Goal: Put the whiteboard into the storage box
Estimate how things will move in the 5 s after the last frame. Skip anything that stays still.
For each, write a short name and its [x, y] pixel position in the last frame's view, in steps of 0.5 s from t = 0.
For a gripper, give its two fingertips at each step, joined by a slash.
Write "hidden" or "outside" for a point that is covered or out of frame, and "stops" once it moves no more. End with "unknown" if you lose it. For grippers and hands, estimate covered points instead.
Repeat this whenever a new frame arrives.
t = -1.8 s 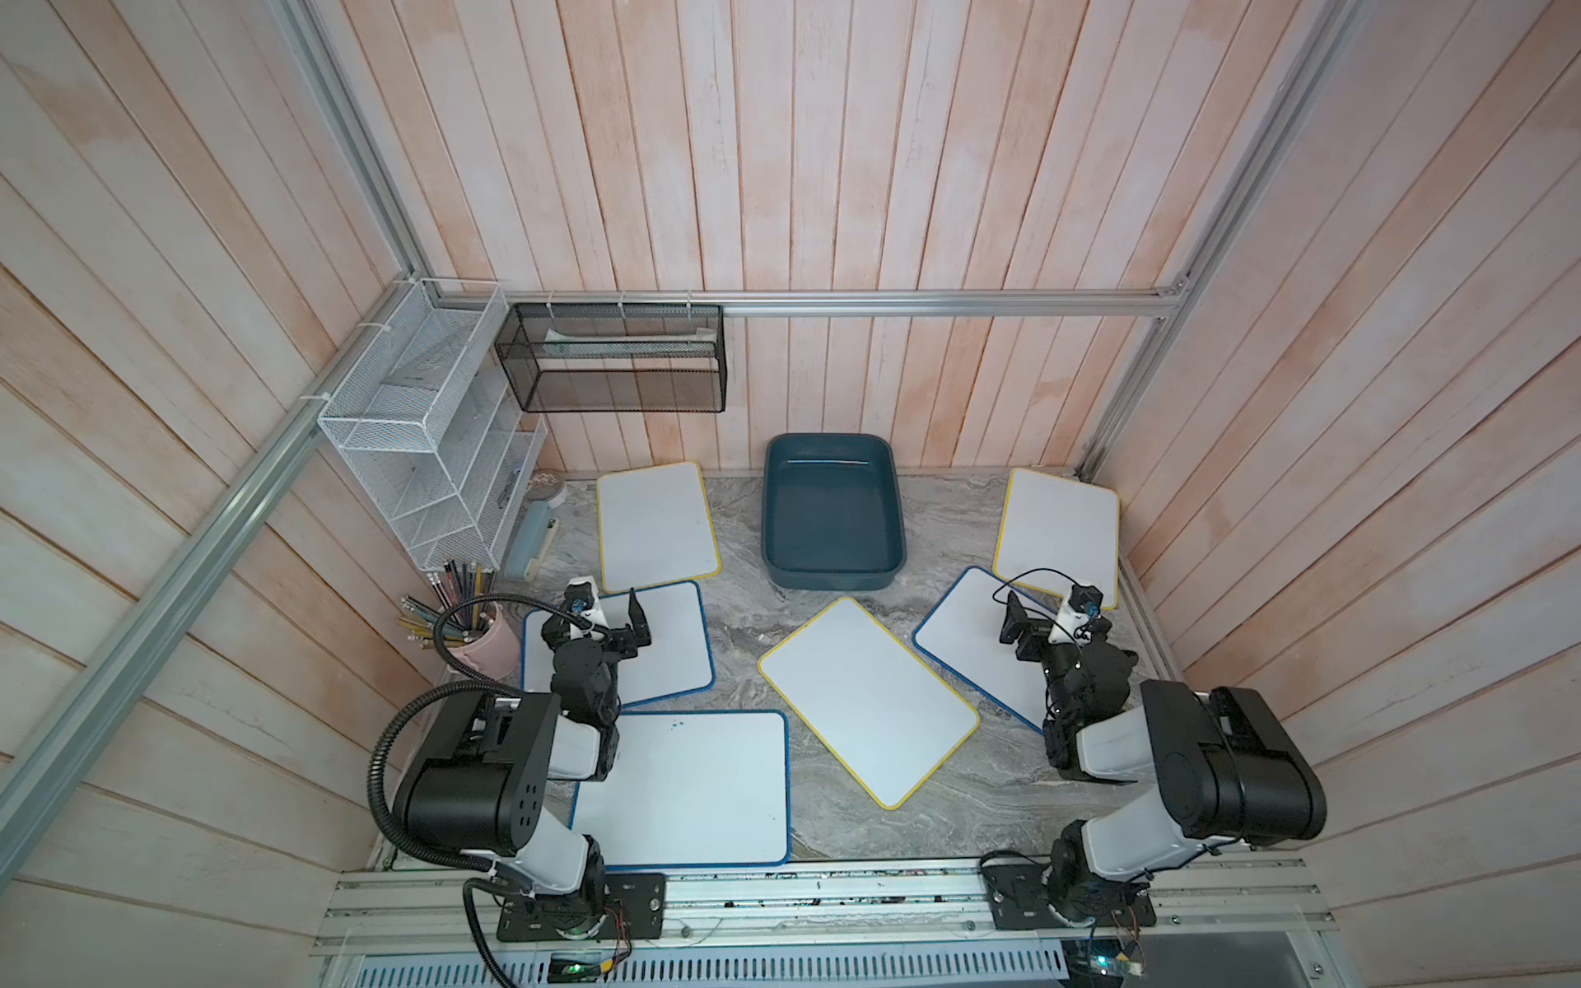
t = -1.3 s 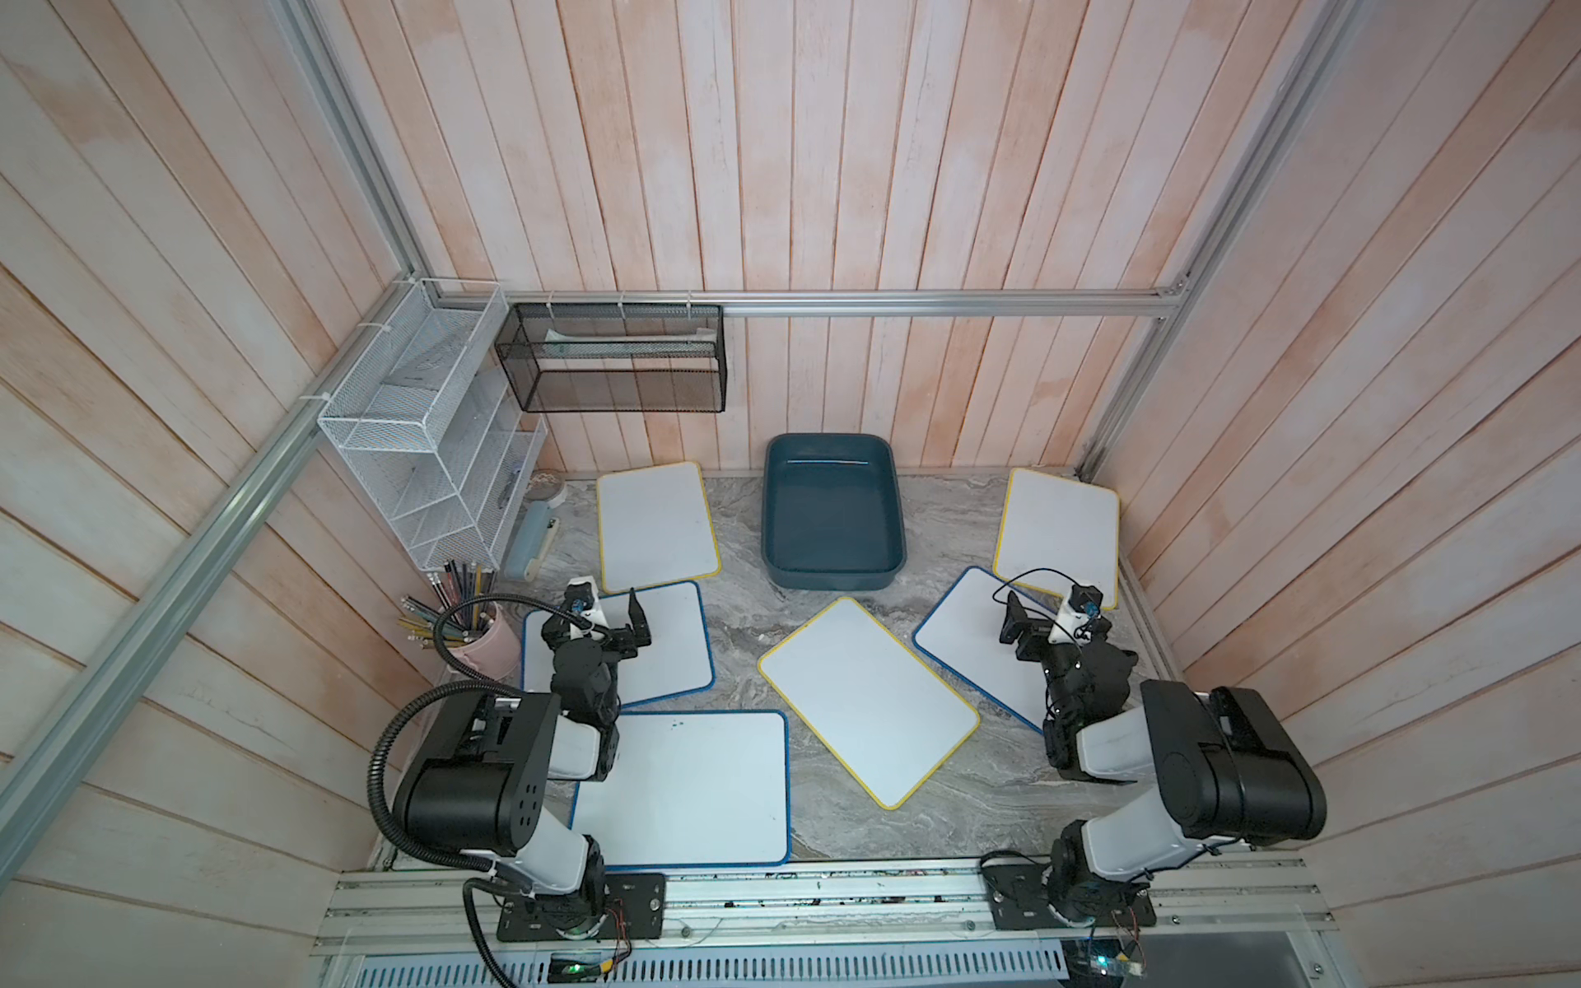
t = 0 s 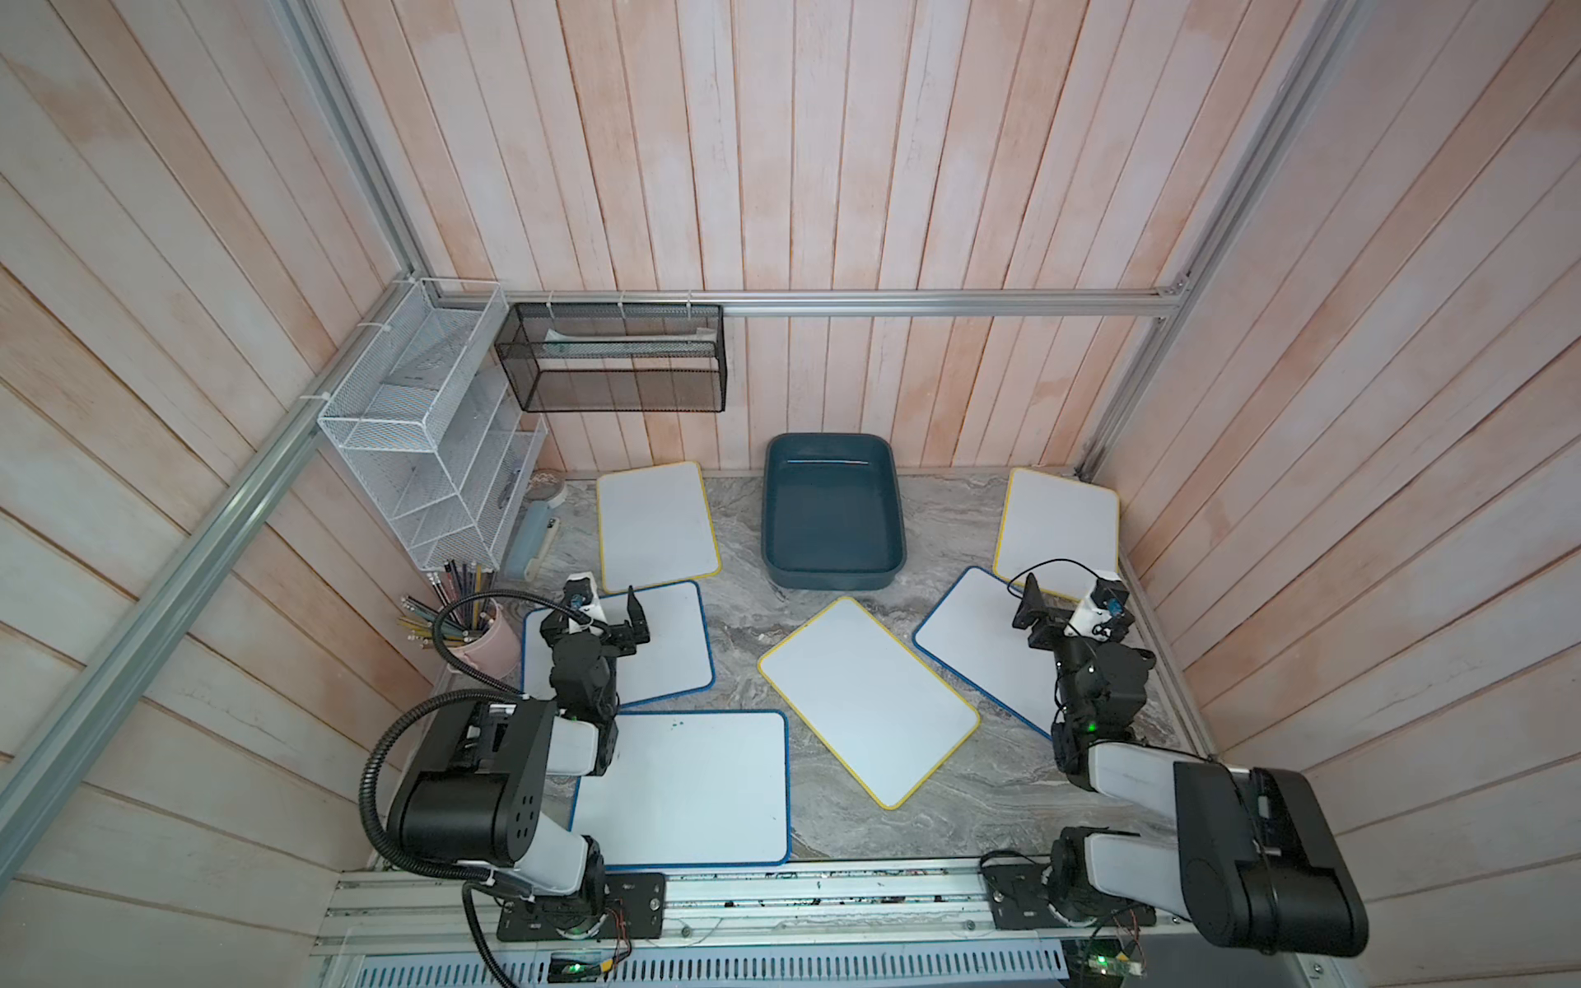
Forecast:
yellow-framed whiteboard: [867, 699] [867, 699] [867, 699] [867, 699] [867, 699] [867, 699] [867, 699] [857, 692] [841, 682] stops
robot's left gripper: [568, 599]/[629, 589] [560, 571]/[621, 557] [626, 550]/[680, 539] [736, 597]/[783, 599] [782, 625]/[825, 634] [793, 638]/[835, 649] [792, 640]/[833, 653] [774, 634]/[819, 647] [762, 634]/[807, 643] [766, 639]/[811, 648] [738, 627]/[787, 632]
robot's right gripper: [1033, 576]/[1097, 586] [1021, 543]/[1071, 560] [945, 610]/[981, 634] [921, 666]/[958, 697] [928, 701]/[964, 738] [923, 706]/[958, 743] [947, 719]/[992, 758] [919, 690]/[956, 727] [907, 666]/[940, 701] [913, 647]/[947, 678] [919, 652]/[954, 683]

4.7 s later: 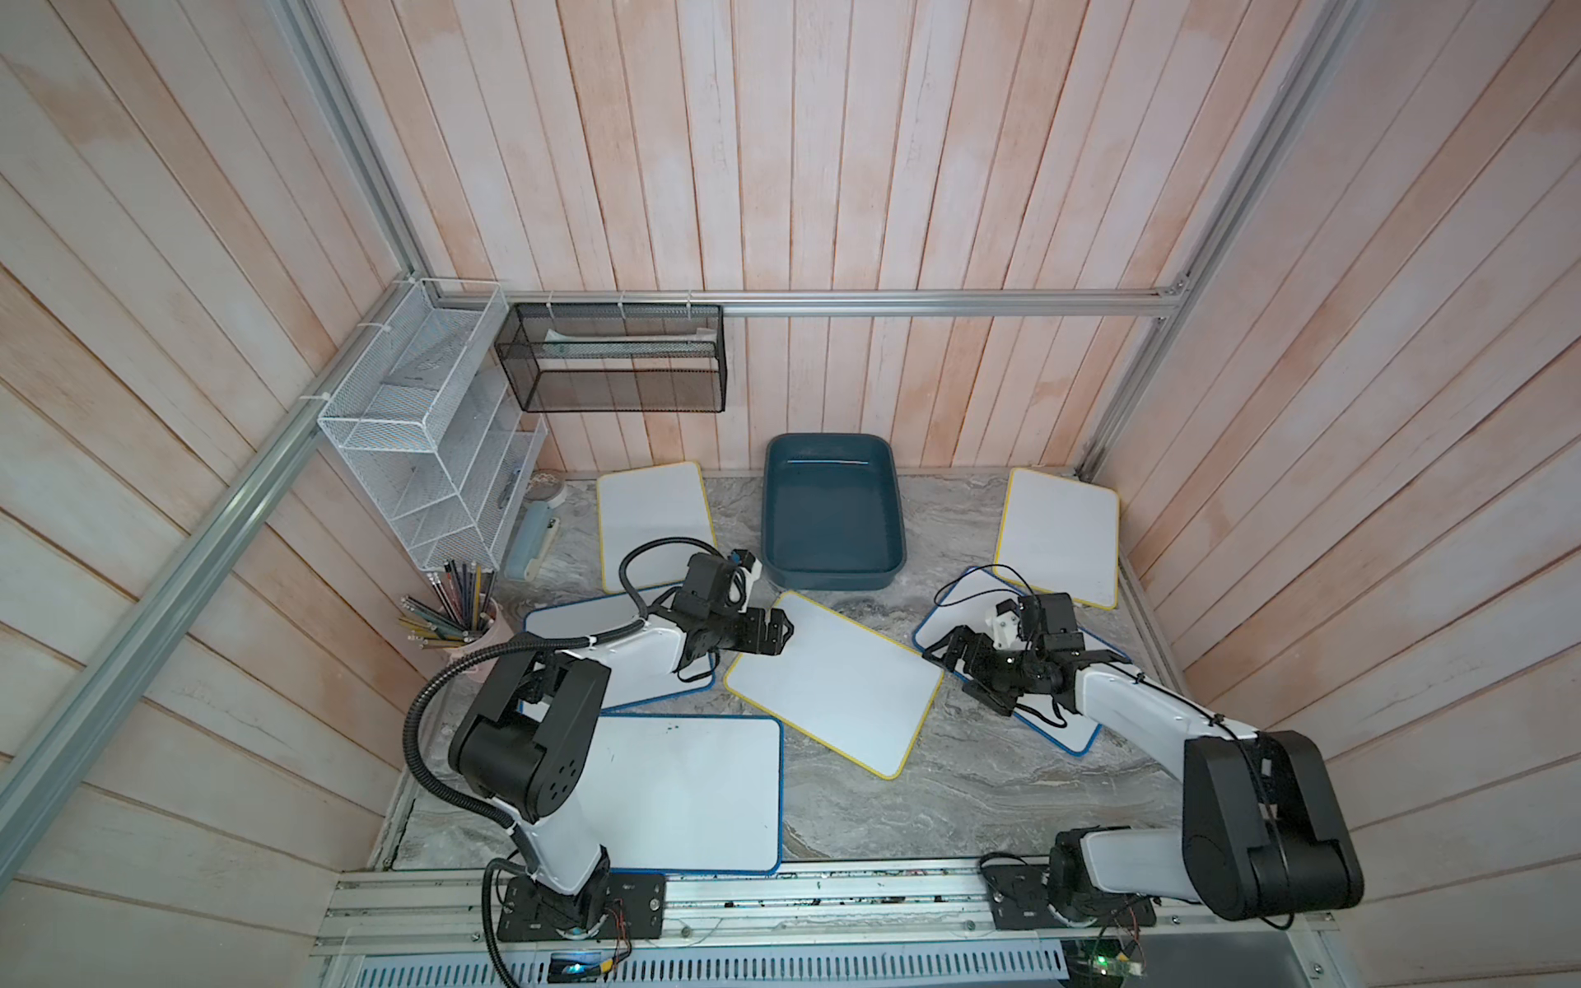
yellow-framed whiteboard: [835, 679] [835, 679] [832, 674] [828, 668] [825, 659] [823, 650] [861, 673] [899, 697] [899, 697] [896, 695] [880, 689]
robot's left gripper: [744, 625]/[792, 630] [742, 632]/[789, 636] [757, 619]/[801, 622] [755, 616]/[800, 617] [752, 614]/[797, 616] [750, 613]/[795, 614] [795, 637]/[835, 640] [793, 637]/[834, 641] [780, 670]/[826, 672] [791, 656]/[838, 654] [796, 635]/[841, 633]
robot's right gripper: [926, 654]/[963, 686] [911, 647]/[944, 677] [904, 644]/[932, 678] [909, 631]/[928, 669] [917, 613]/[928, 649] [922, 596]/[926, 626] [912, 598]/[913, 624] [984, 631]/[1018, 667] [975, 666]/[1010, 703] [964, 684]/[998, 723] [951, 676]/[976, 710]

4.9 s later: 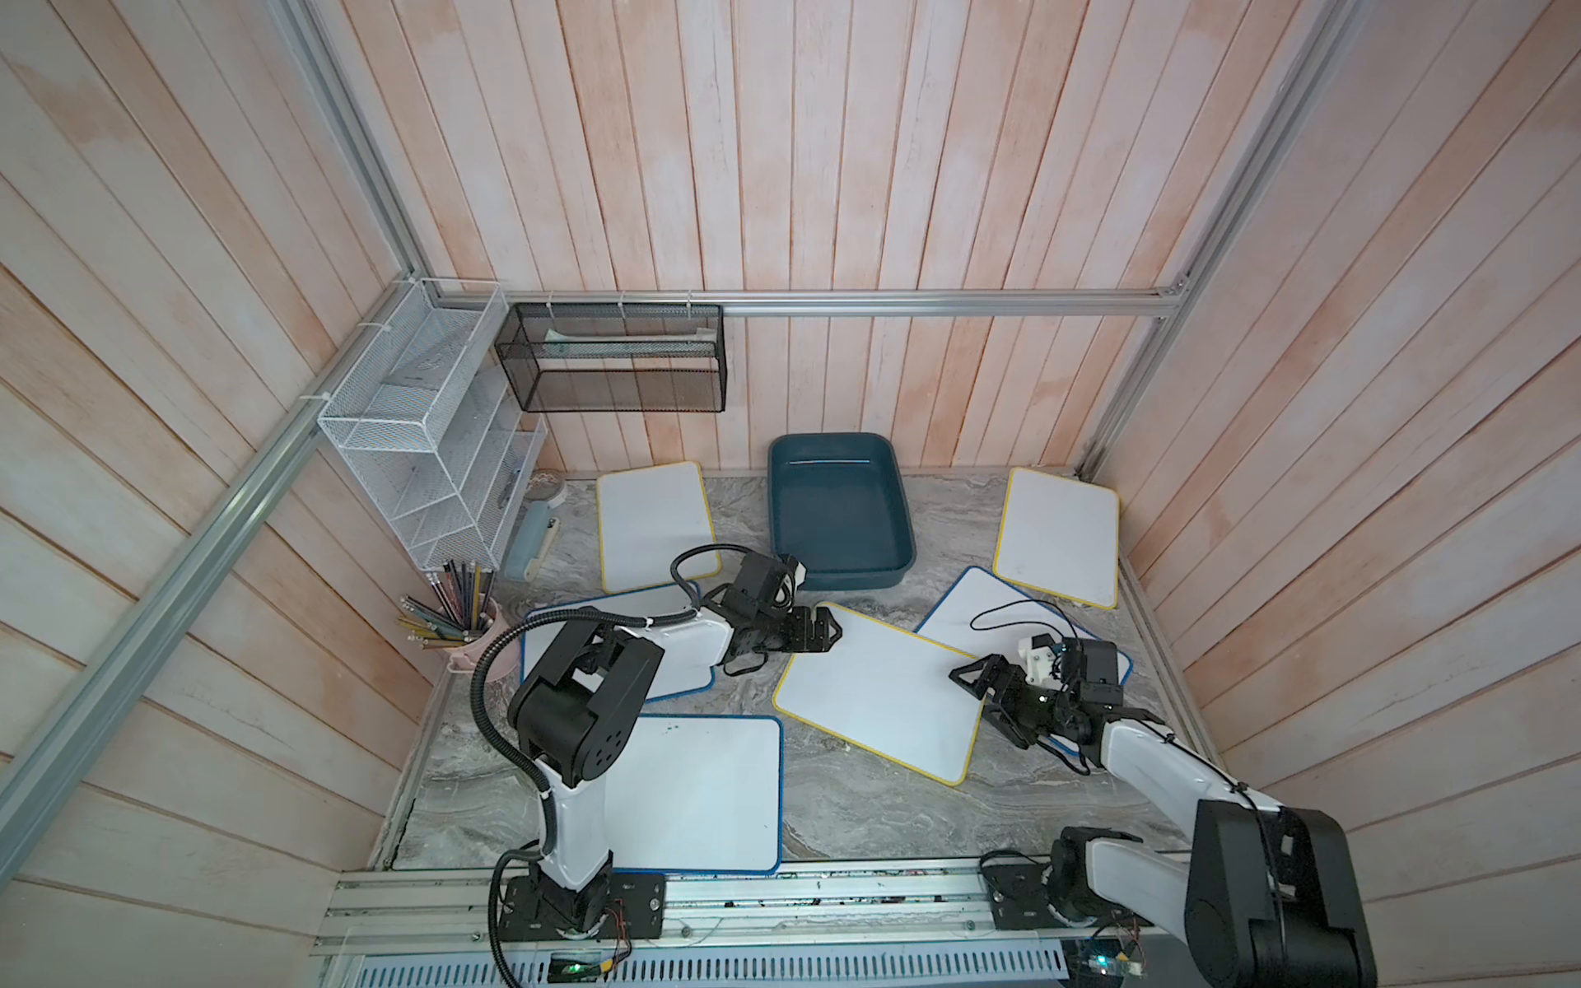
yellow-framed whiteboard: [882, 689] [872, 689] [874, 681] [875, 674] [879, 666] [880, 650] [880, 610] [891, 559] [892, 524] [894, 510] [887, 511]
robot's left gripper: [794, 636]/[839, 634] [793, 631]/[838, 630] [794, 631]/[838, 629] [795, 633]/[840, 632] [783, 648]/[829, 646] [750, 626]/[797, 620] [738, 600]/[784, 595] [729, 594]/[777, 588] [736, 592]/[783, 584] [744, 595]/[790, 586] [756, 581]/[799, 572]
robot's right gripper: [954, 677]/[982, 713] [949, 678]/[965, 711] [951, 645]/[956, 671] [932, 645]/[938, 663] [939, 649]/[939, 650] [943, 636]/[943, 637] [943, 594]/[944, 595] [958, 542]/[958, 543] [935, 528]/[936, 529] [933, 519]/[933, 520] [921, 524]/[921, 525]

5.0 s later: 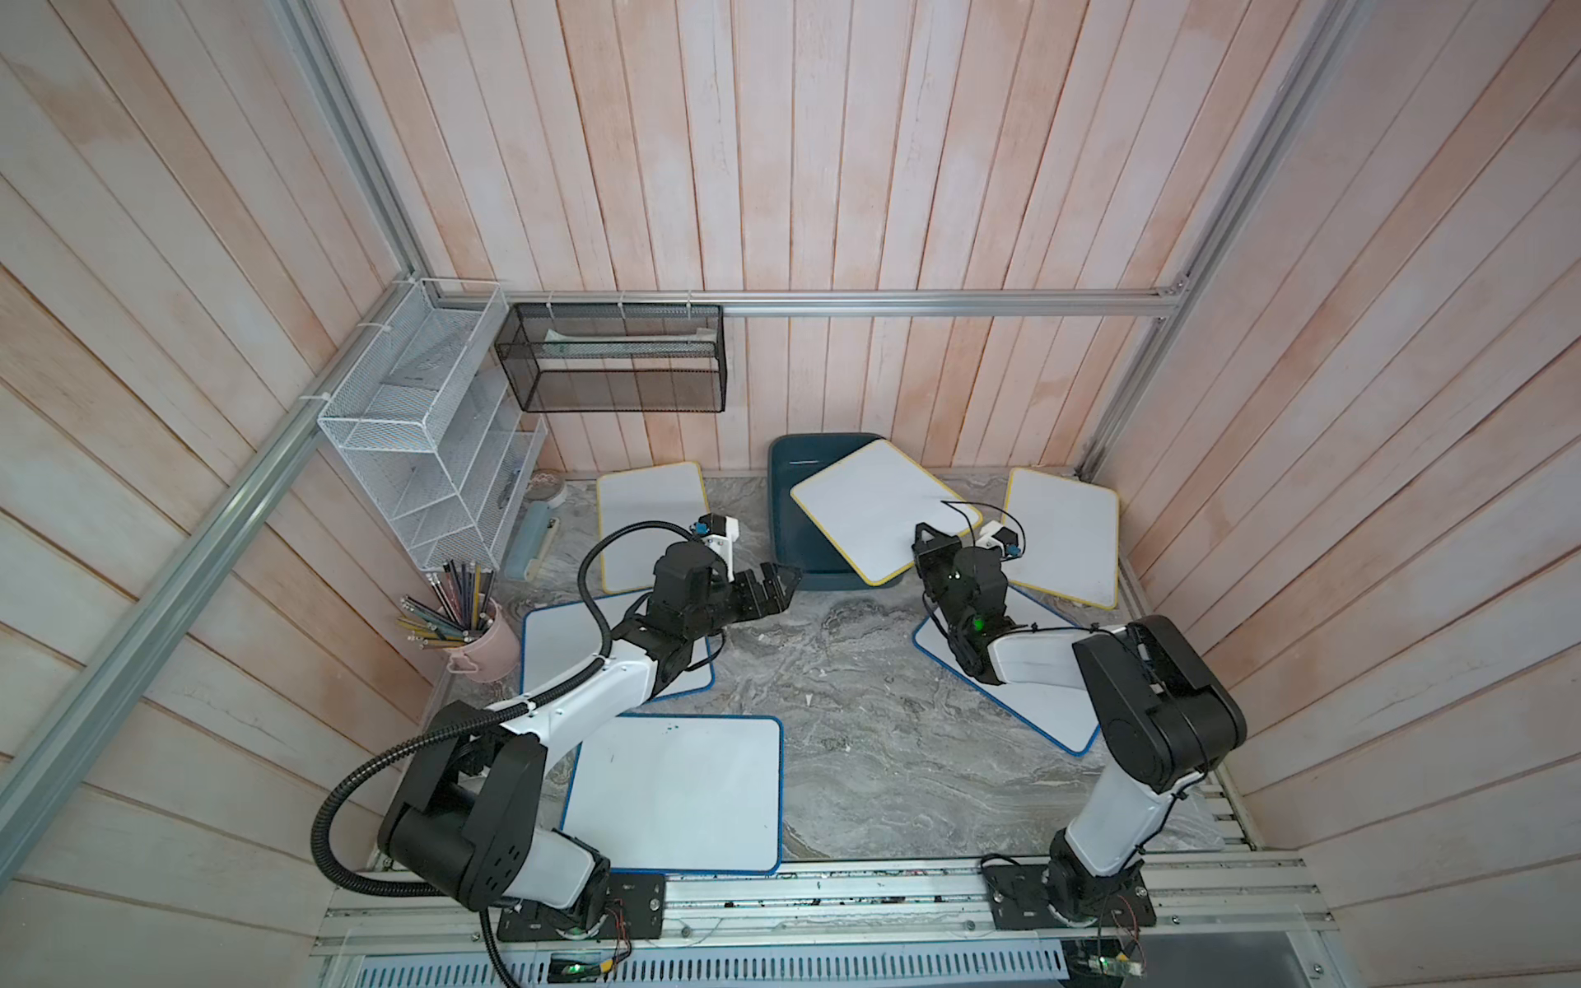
yellow-framed whiteboard: [887, 511] [865, 501] [856, 504] [855, 507] [847, 506] [841, 504] stops
robot's left gripper: [756, 581]/[799, 572] [746, 584]/[789, 573] [734, 589]/[776, 577] [730, 593]/[773, 582] [730, 598]/[772, 587] [730, 601]/[773, 589] [727, 601]/[771, 590] [719, 606]/[764, 595] [704, 604]/[749, 590] stops
robot's right gripper: [921, 524]/[921, 525] [903, 516]/[903, 518] [883, 525]/[883, 527] [876, 519]/[876, 521] [868, 512]/[871, 521] [852, 512]/[861, 525] [843, 499]/[853, 514] [830, 489]/[846, 510] [830, 502]/[851, 519] [818, 509]/[844, 530] [819, 505]/[844, 534]

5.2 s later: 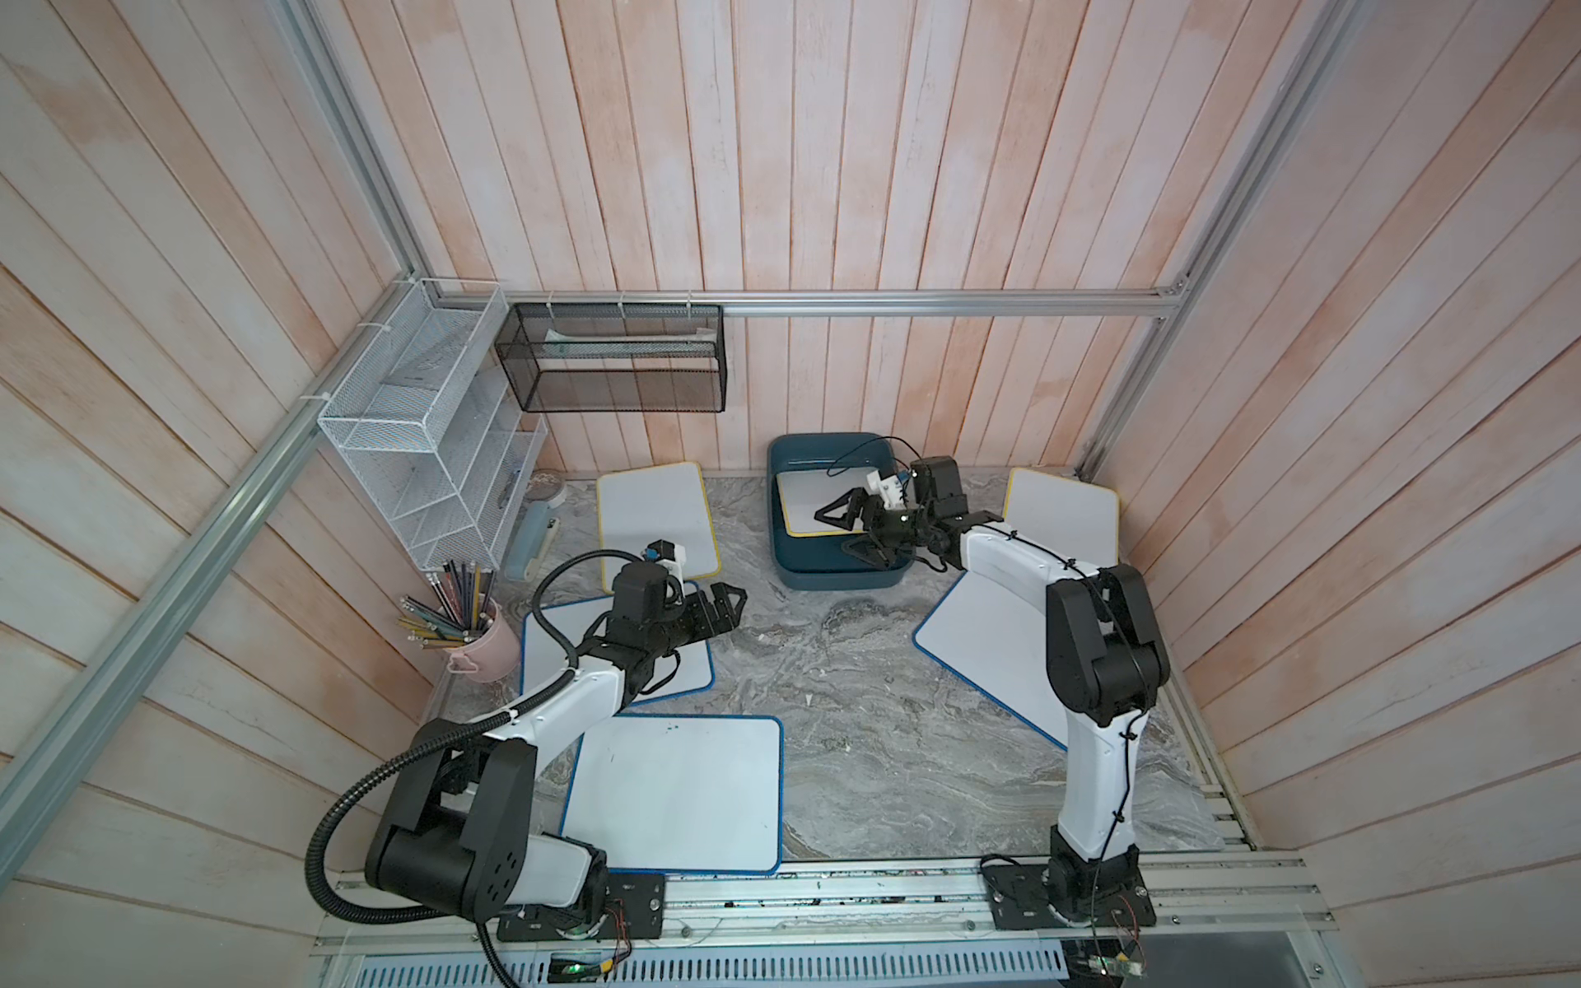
blue-framed whiteboard: [674, 793] [674, 793] [674, 793] [674, 793] [675, 793] [680, 793] [697, 790] [733, 772] [806, 742] [832, 731] [833, 731]
robot's left gripper: [699, 609]/[744, 595] [699, 607]/[743, 593] [664, 627]/[716, 608] [574, 699]/[624, 655] [553, 763]/[597, 708] [569, 779]/[609, 725] [590, 784]/[634, 733] [630, 765]/[679, 723] [699, 730]/[750, 698] [707, 703]/[760, 686] [765, 625]/[817, 629]
robot's right gripper: [817, 516]/[840, 546] [835, 519]/[852, 553] [811, 597]/[844, 616] [768, 715]/[808, 723] [770, 745]/[812, 746] [765, 731]/[806, 731] [764, 744]/[804, 751] [792, 691]/[826, 712] [848, 656]/[885, 676] [867, 636]/[907, 652] [871, 708]/[913, 728]

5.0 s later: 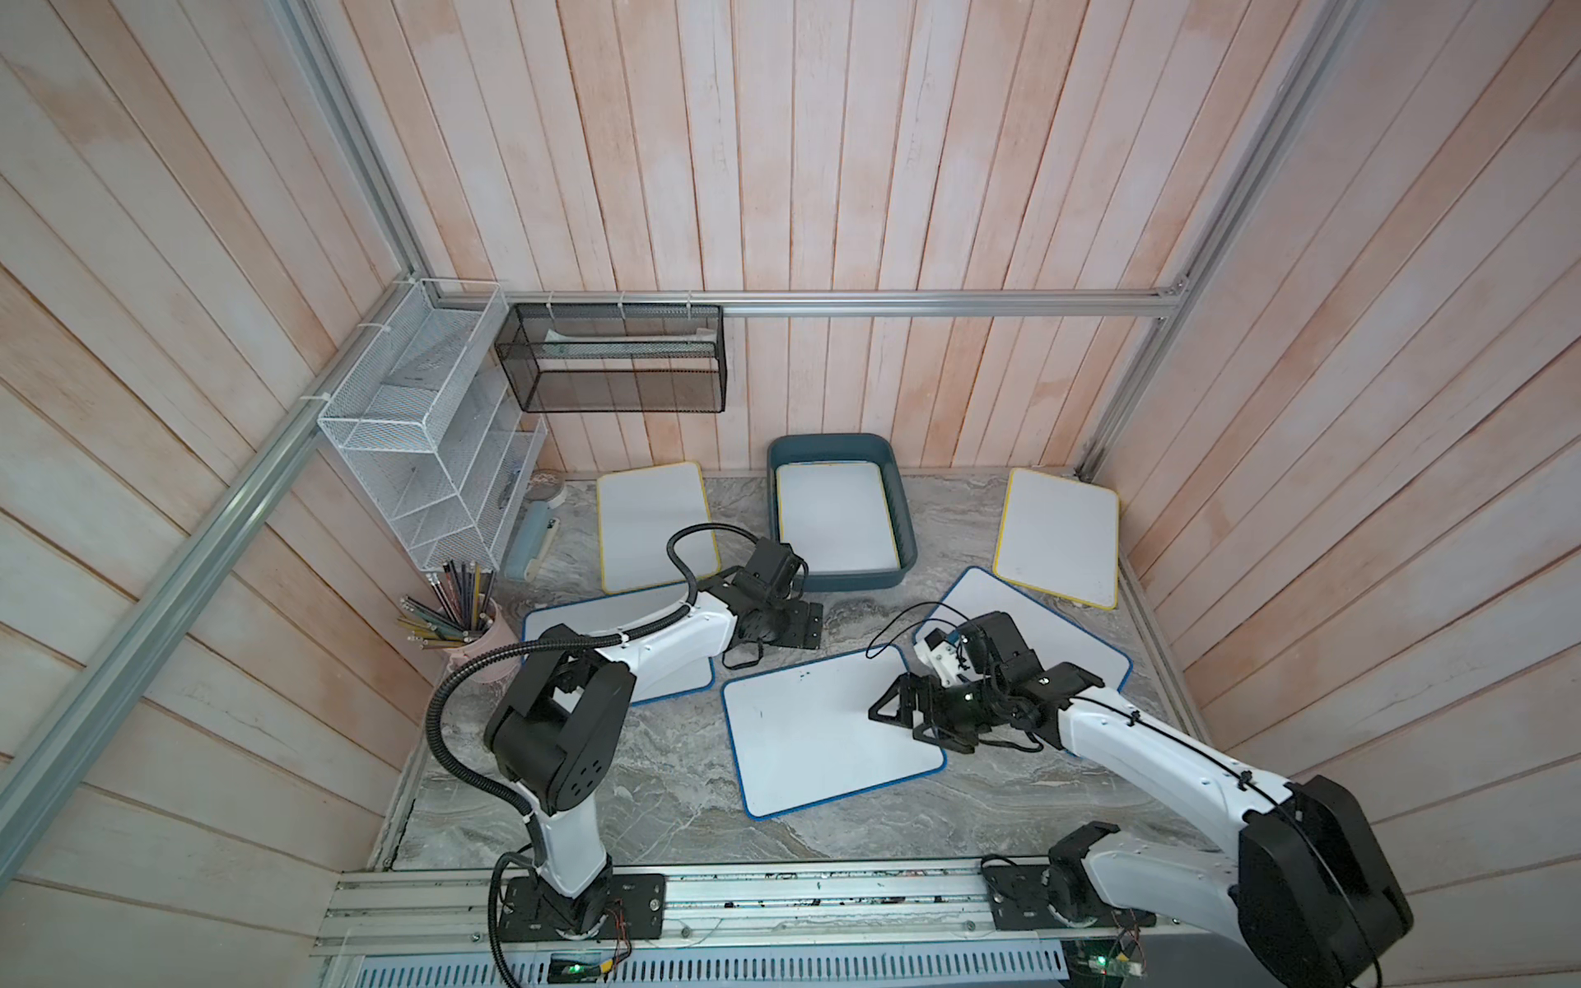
blue-framed whiteboard: [833, 731] [833, 731] [829, 714] [839, 715] [845, 719] [845, 717] [845, 697] [846, 683] [845, 680] [849, 688] [833, 706]
robot's left gripper: [768, 625]/[819, 630] [772, 654]/[819, 665] [770, 668]/[815, 673] [768, 709]/[815, 709] [768, 713]/[815, 711] [769, 715]/[815, 708] [770, 715]/[814, 703] [778, 715]/[821, 702] [778, 715]/[821, 702] [778, 715]/[821, 701] [779, 680]/[821, 672]
robot's right gripper: [872, 713]/[913, 733] [863, 783]/[910, 799] [876, 700]/[916, 726] [858, 653]/[897, 672] [863, 679]/[908, 693] [862, 659]/[898, 684] [863, 616]/[886, 638] [866, 602]/[881, 618] [873, 599]/[878, 616] [875, 604]/[889, 629] [845, 683]/[858, 723]

